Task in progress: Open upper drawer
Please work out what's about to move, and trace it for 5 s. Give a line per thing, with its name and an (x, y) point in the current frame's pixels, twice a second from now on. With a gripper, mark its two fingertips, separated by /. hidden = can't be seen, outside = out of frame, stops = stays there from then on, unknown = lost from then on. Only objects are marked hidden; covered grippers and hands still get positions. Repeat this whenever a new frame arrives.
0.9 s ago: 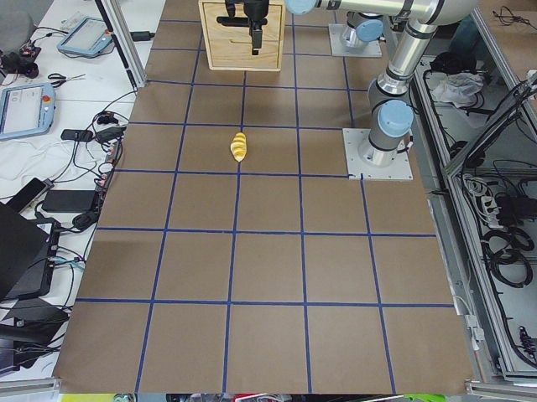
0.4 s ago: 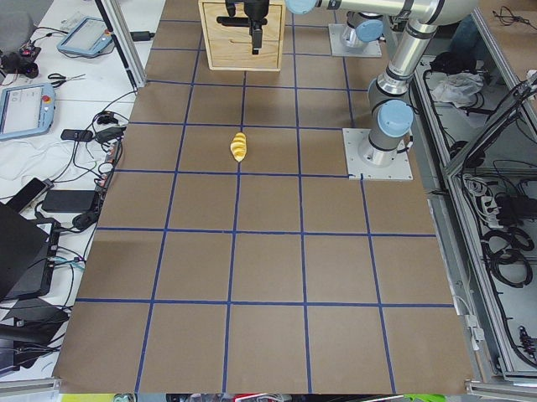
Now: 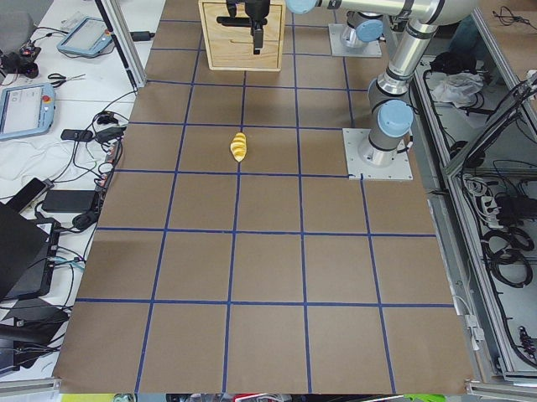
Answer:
wooden drawer with black handle: (243, 14) (243, 14) (243, 14) (243, 14) (243, 14) (243, 14) (243, 14) (243, 15) (242, 18) (241, 30) (240, 38)
black robot gripper: (257, 54)/(258, 48) (257, 54)/(258, 47) (255, 53)/(256, 47) (246, 49)/(247, 43) (238, 46)/(239, 40) (239, 45)/(240, 40) (240, 44)/(241, 39) (240, 47)/(241, 42) (239, 51)/(240, 46) (236, 65)/(237, 60) (239, 73)/(239, 68)

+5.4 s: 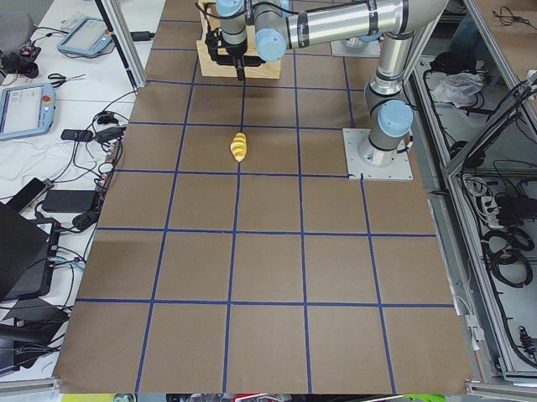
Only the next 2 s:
black robot gripper: (241, 80)/(242, 75) (251, 75)/(251, 69) (261, 70)/(261, 63) (256, 69)/(257, 62) (249, 69)/(251, 62)

